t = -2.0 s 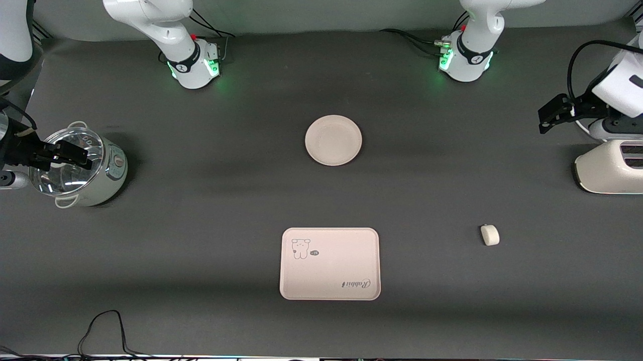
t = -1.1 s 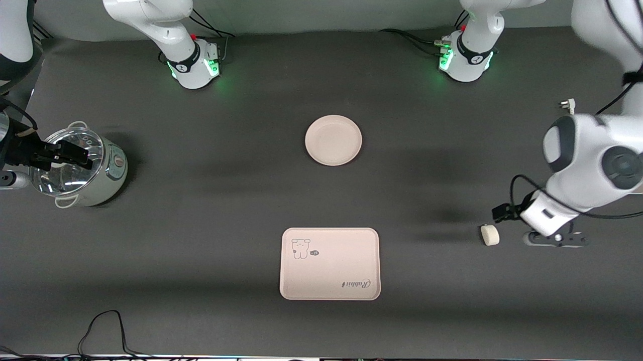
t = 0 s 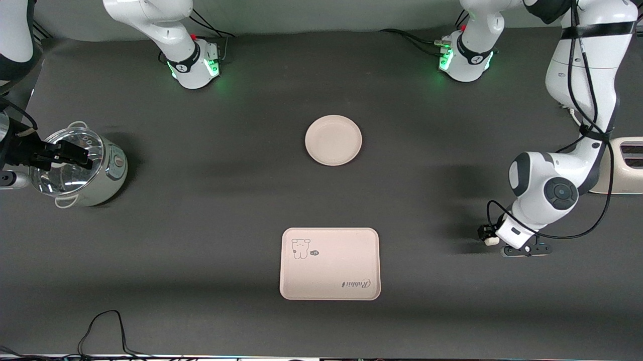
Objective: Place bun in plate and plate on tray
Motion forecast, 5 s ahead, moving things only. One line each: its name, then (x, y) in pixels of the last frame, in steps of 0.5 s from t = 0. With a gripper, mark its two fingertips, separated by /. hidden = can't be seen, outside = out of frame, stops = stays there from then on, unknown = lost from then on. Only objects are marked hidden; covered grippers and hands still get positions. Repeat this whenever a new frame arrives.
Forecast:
small white bun: (489, 235) (493, 235) (500, 224) (460, 175) hidden hidden hidden hidden hidden hidden (336, 140)
robot's left gripper: (483, 238)/(504, 236) (491, 239)/(496, 238) (499, 225)/(508, 225) (451, 174)/(461, 175) (374, 150)/(385, 151) (347, 145)/(356, 145) (333, 139)/(341, 138) (330, 143)/(340, 141) (323, 144)/(347, 140) (330, 154)/(358, 150) (396, 168)/(432, 164)
robot's right gripper: (51, 167)/(89, 166) (51, 167)/(89, 166) (50, 166)/(88, 165) (50, 166)/(88, 165) (50, 166)/(88, 165) (50, 166)/(88, 165) (50, 166)/(88, 165) (50, 166)/(88, 165) (50, 166)/(88, 165) (55, 167)/(93, 165) (78, 167)/(116, 162)

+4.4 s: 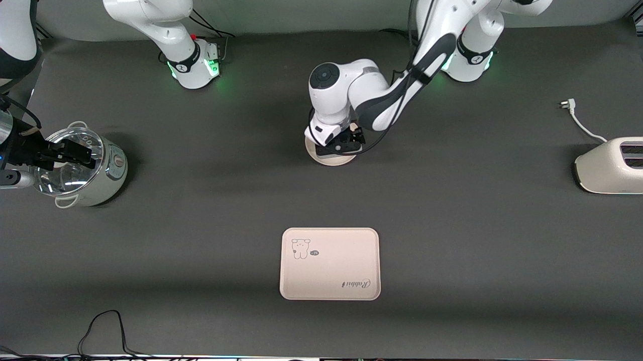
robot's left gripper: (328, 153)/(355, 149) (381, 165)/(417, 161) (463, 169)/(502, 165) (554, 151)/(597, 149) (548, 143)/(594, 145) stops
robot's right gripper: (54, 167)/(92, 165) (73, 167)/(111, 163) (153, 155)/(190, 150) (251, 118)/(286, 114) (280, 95)/(313, 89) (279, 104)/(309, 97) (290, 126)/(317, 121) (292, 138)/(317, 134) (292, 145)/(316, 144) (298, 143)/(322, 141) (299, 145)/(323, 144)

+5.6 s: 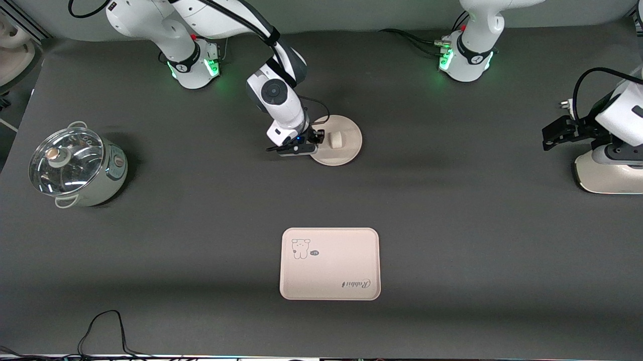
small white bun: (336, 140) (339, 144) (341, 147) (339, 146) (340, 149) (340, 188) (340, 224) (340, 258) stops
round cream plate: (334, 140) (336, 144) (337, 148) (334, 146) (336, 150) (336, 189) (336, 225) (335, 259) stops
robot's right gripper: (305, 147)/(317, 146) (309, 147)/(312, 147) (310, 149)/(311, 149) (303, 145)/(305, 145) (301, 146)/(302, 145) (301, 193)/(302, 193) (302, 234)/(303, 234) (304, 250)/(305, 251) (304, 250)/(305, 251) (297, 250)/(312, 254) (267, 236)/(295, 243)

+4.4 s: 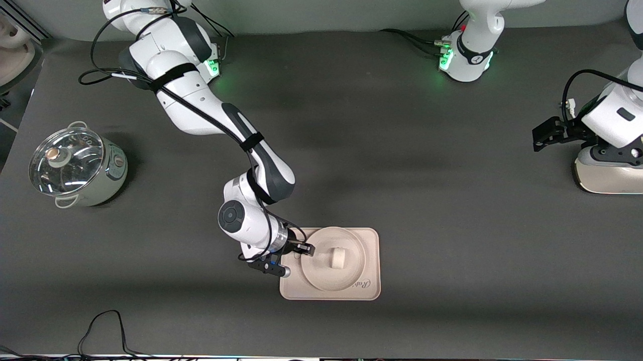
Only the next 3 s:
robot's right gripper: (299, 250)/(311, 253) (274, 241)/(301, 247) (186, 197)/(217, 204) (93, 153)/(129, 153) (54, 155)/(91, 155) stops

